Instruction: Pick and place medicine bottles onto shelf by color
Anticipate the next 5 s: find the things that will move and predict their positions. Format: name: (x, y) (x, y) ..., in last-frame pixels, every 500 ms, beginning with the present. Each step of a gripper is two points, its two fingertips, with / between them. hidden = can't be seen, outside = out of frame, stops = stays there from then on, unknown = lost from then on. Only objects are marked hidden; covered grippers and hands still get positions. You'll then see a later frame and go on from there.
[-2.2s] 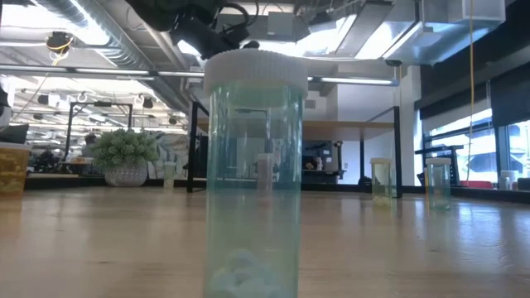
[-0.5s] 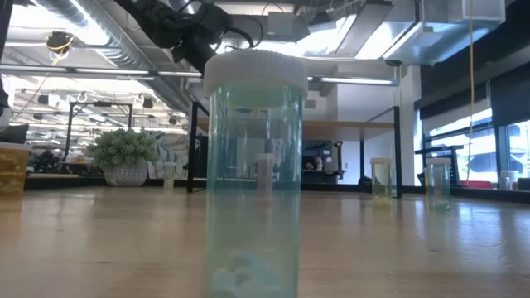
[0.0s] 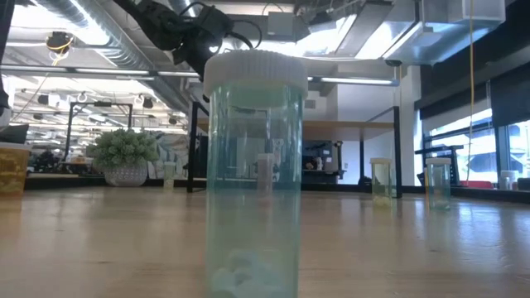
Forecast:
robot's left gripper: (251, 111)/(255, 111) (248, 114)/(253, 113) (248, 114)/(253, 114) (246, 115)/(254, 114) (248, 111)/(256, 111) (246, 109)/(254, 109) (243, 96)/(251, 97) (246, 80)/(253, 79) (238, 41)/(245, 38) (223, 44)/(228, 37) (215, 36)/(219, 24)

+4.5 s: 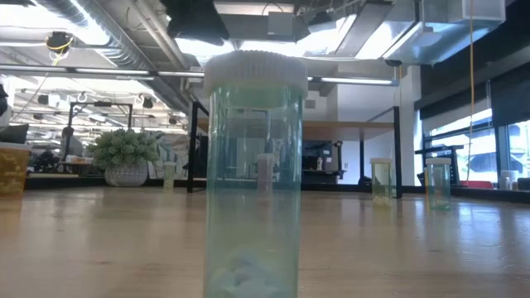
robot's left gripper: (223, 44)/(228, 37) (215, 36)/(219, 24) (197, 37)/(199, 26) (191, 36)/(192, 24) (122, 65)/(128, 57) (58, 70)/(71, 66) (56, 71)/(69, 67) (57, 71)/(69, 67) (60, 71)/(70, 67) (81, 67)/(91, 60) (92, 64)/(99, 55)

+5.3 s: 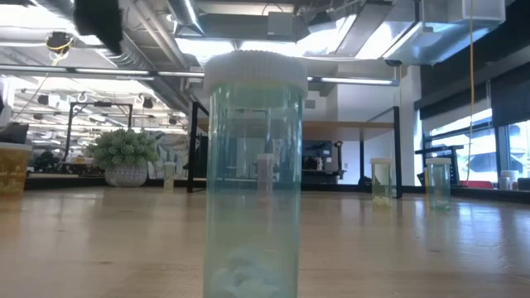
robot's left gripper: (124, 50)/(122, 36) (139, 10)/outside (146, 5)/outside stops

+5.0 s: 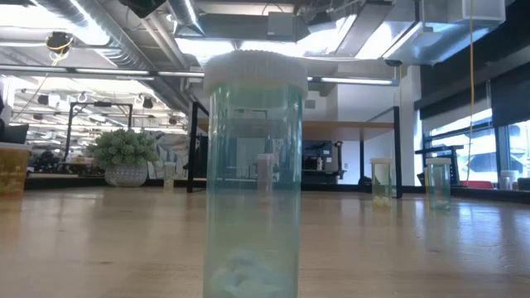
robot's left gripper: (147, 6)/outside (152, 10)/outside (152, 10)/outside (153, 9)/outside (153, 9)/outside (153, 9)/outside (153, 9)/outside (153, 9)/outside outside stops

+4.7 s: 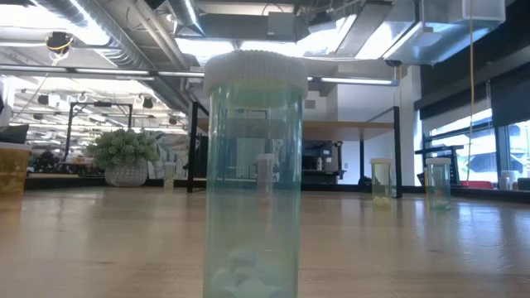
orange medicine bottle: hidden hidden hidden (343, 11) (336, 51) (337, 89) (346, 111) (349, 114) stops
robot's left gripper: outside outside outside outside outside outside (225, 5)/outside (225, 12)/(228, 4) (225, 12)/(228, 4) (225, 12)/(228, 4) (221, 16)/(226, 11)
robot's right gripper: outside outside outside outside/(350, 13) (323, 43)/(333, 51) (331, 86)/(339, 90) (345, 110)/(352, 112) stops

